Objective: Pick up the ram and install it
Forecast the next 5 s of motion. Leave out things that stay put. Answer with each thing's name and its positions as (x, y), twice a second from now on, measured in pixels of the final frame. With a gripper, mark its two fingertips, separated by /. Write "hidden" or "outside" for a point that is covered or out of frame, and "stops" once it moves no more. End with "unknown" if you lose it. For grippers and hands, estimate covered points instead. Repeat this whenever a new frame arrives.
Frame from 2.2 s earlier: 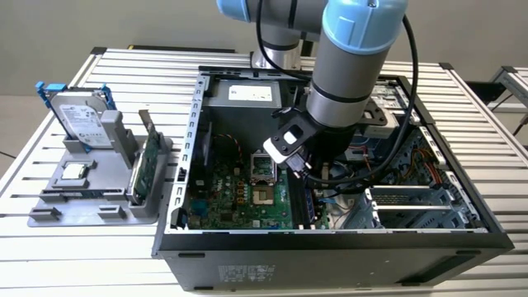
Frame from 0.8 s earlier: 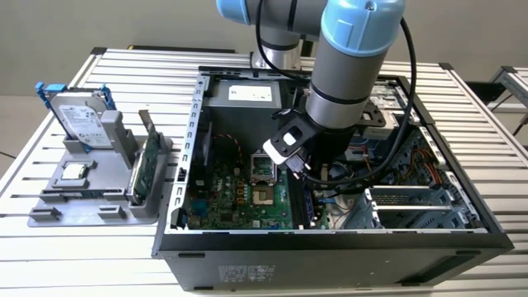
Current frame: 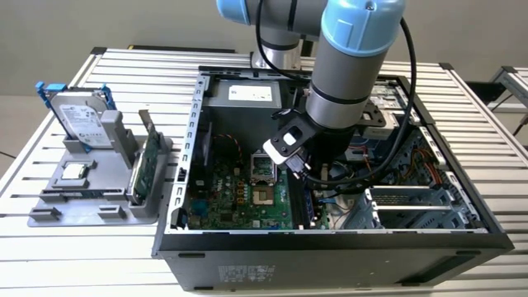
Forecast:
gripper: (309, 188)/(309, 188) (309, 188)/(309, 188) (309, 188)/(309, 188) (309, 188)/(309, 188) (309, 189)/(309, 189) (309, 189)/(309, 189) (309, 189)/(309, 189) (309, 188)/(309, 188) (310, 185)/(310, 185) (312, 179)/(312, 179) (314, 175)/(314, 175)

